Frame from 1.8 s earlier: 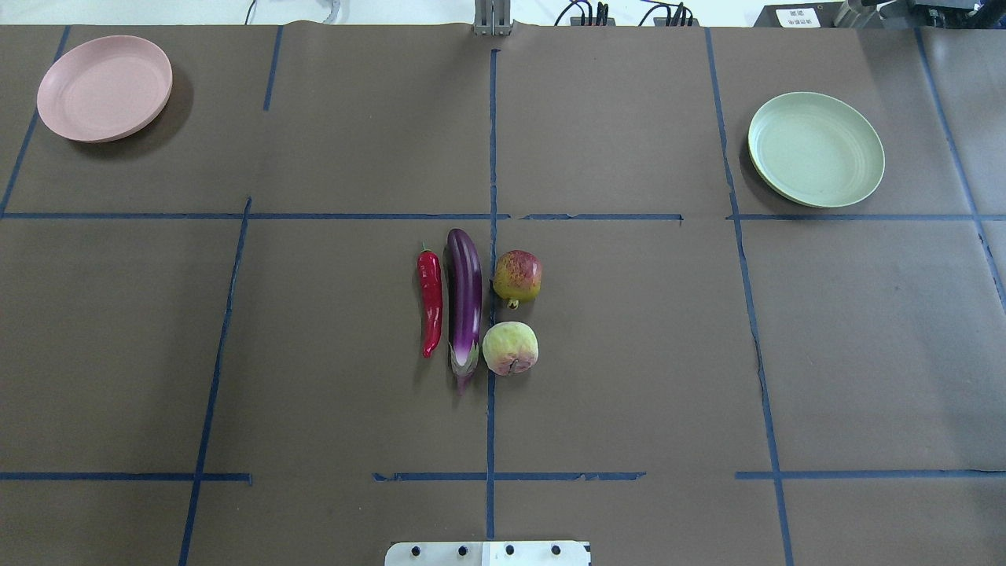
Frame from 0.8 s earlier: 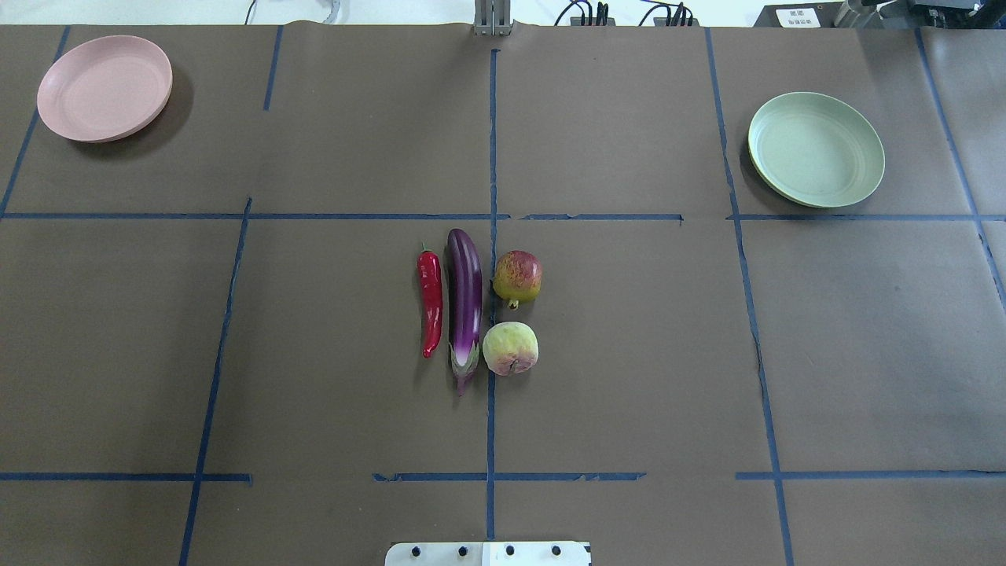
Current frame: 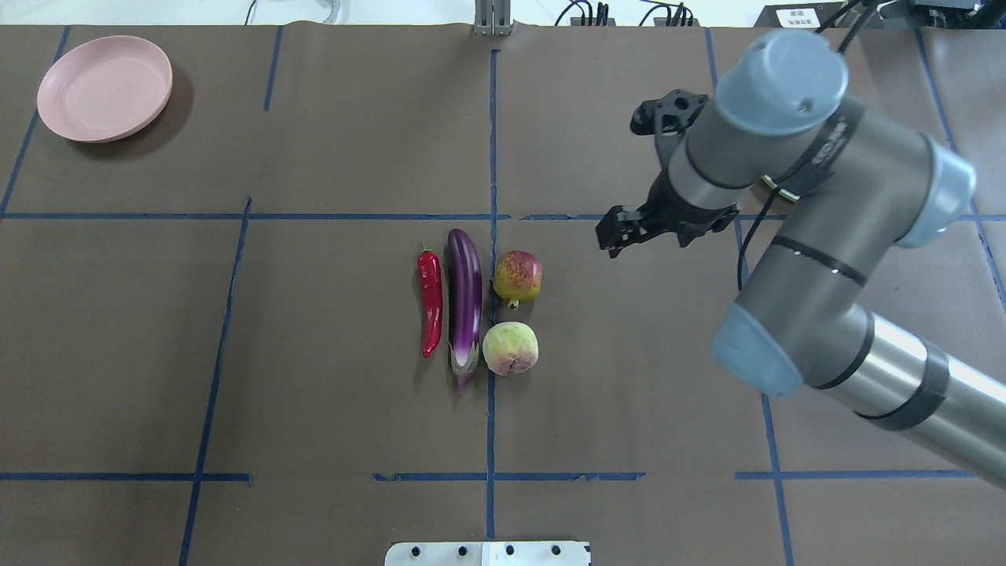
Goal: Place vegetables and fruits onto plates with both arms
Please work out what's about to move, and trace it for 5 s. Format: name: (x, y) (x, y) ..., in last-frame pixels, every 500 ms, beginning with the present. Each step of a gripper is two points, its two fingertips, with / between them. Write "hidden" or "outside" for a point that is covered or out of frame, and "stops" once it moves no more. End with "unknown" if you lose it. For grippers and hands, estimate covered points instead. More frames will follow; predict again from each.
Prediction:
pale green peach: (511, 347) (511, 347) (513, 347) (515, 347) (520, 332) (609, 238) (710, 154) (788, 138) (826, 147) (839, 166) (839, 165)
robot's right gripper: (612, 251)/(676, 241) (491, 295)/(555, 289) (481, 325)/(542, 317) (484, 346)/(543, 337) (479, 341)/(530, 334) (523, 240)/(576, 237) (681, 154)/(729, 142) (774, 128)/(815, 110) (806, 151)/(844, 137) (829, 155)/(878, 144) (889, 122)/(939, 114)

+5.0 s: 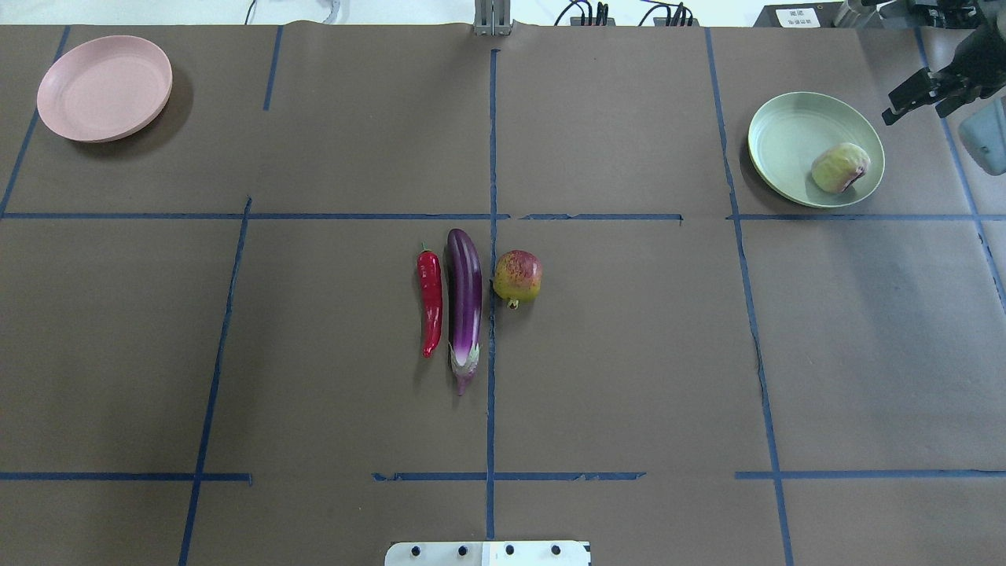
red chili pepper: (431, 300) (431, 300) (431, 300) (431, 300) (431, 300) (431, 300) (430, 300) (428, 300) (423, 291) (391, 244) (271, 129)
robot's left gripper: outside outside (117, 177)/(171, 185) (316, 251)/(377, 251) (413, 307)/(473, 306) (409, 315)/(457, 314) (414, 315)/(442, 315) (413, 316)/(440, 316) (419, 317)/(434, 316) (391, 263)/(405, 262) (267, 148)/(282, 147)
robot's right gripper: (885, 122)/(935, 115) (977, 142)/outside outside outside stops

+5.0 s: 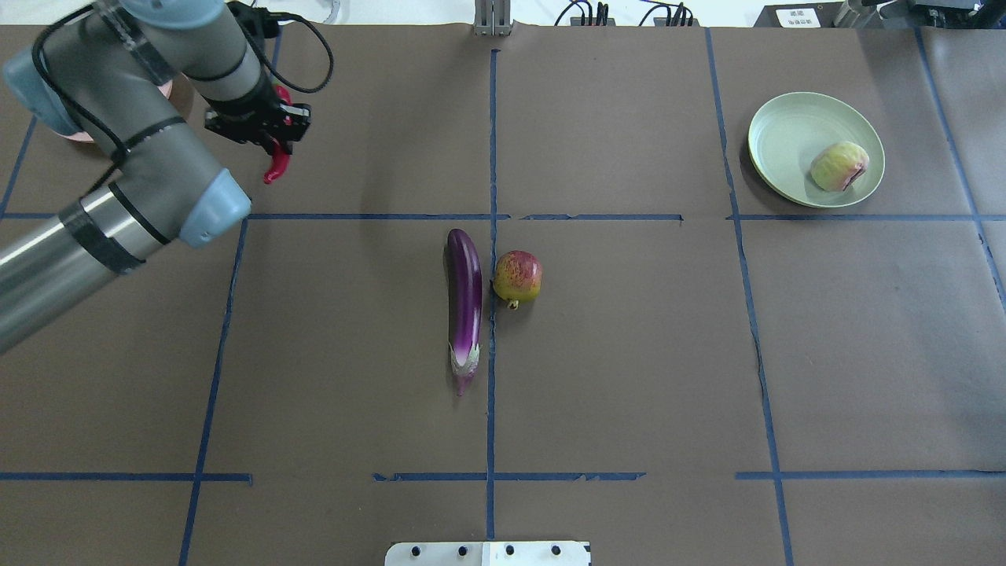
red chili pepper: (280, 132) (129, 77) (86, 85) (78, 91) stops
red-green pomegranate: (517, 278) (517, 278) (517, 278) (517, 278) (517, 278) (517, 278) (517, 278) (517, 278) (517, 278) (565, 240) (631, 187)
robot's left gripper: (276, 153)/(291, 153) (119, 87)/(133, 89) (59, 78)/(75, 82) (40, 65)/(97, 82) (60, 80)/(116, 95) (73, 81)/(127, 95) (74, 82)/(127, 95) stops
robot's right gripper: outside outside outside outside (885, 182)/(942, 173) (652, 209)/(714, 203) (522, 224)/(583, 220) (491, 242)/(550, 239) (486, 267)/(543, 264) (492, 276)/(541, 273) (533, 206)/(578, 204)

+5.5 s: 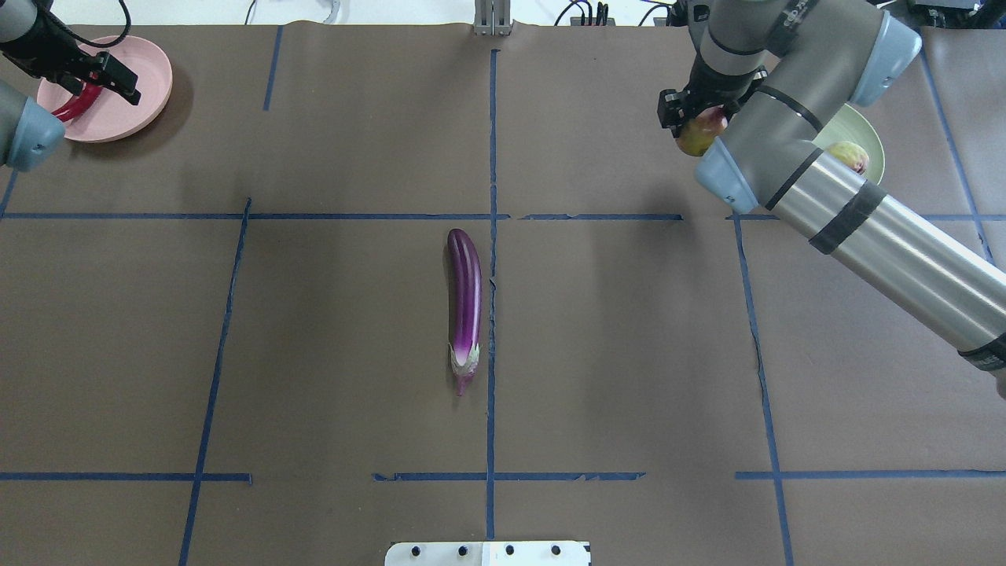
red-green pomegranate: (701, 131) (750, 128) (799, 125) stops
purple eggplant: (465, 307) (465, 307) (465, 307) (465, 307) (465, 307) (465, 307) (465, 307) (462, 295) (414, 239) (251, 133) (116, 74)
robot's left gripper: (82, 91)/(135, 101) (82, 91)/(136, 101) (86, 90)/(140, 99) (164, 111)/(217, 115) (275, 161)/(327, 161) (366, 204)/(420, 199) (433, 271)/(488, 270) (451, 300)/(489, 301) (418, 243)/(439, 243) (244, 122)/(265, 124) (100, 72)/(120, 79)
robot's right gripper: (676, 133)/(720, 122) (779, 127)/(818, 112) (790, 121)/(840, 104) (865, 80)/(919, 72) (993, 170)/outside outside outside stops

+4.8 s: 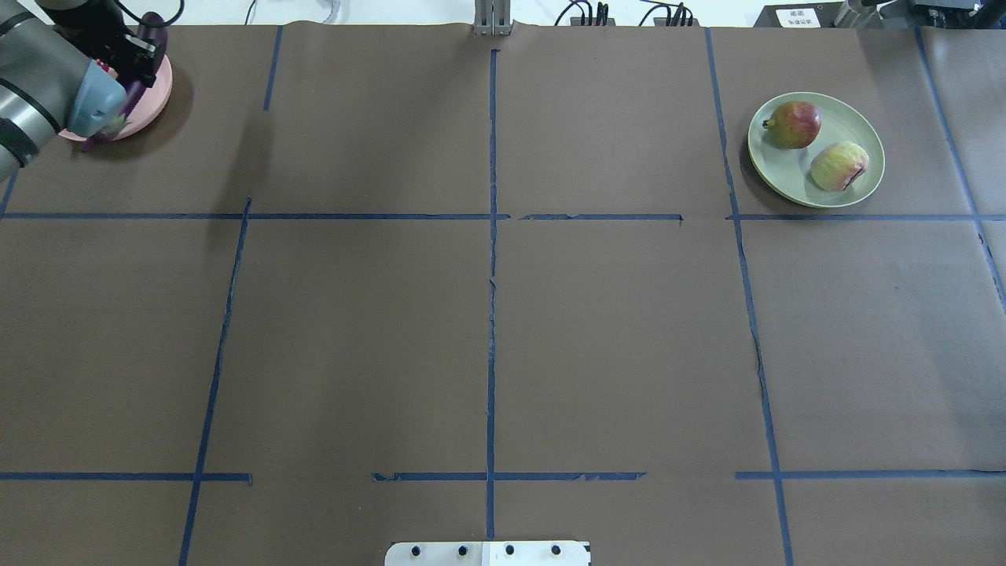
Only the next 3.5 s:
purple eggplant: (132, 79) (97, 71) (121, 91) (115, 91) (116, 90) (112, 91) (107, 93) (104, 94)
robot's left gripper: (132, 79)/(153, 85) (88, 69)/(108, 78) (71, 58)/(121, 77) (7, 66)/(54, 77) outside outside outside outside

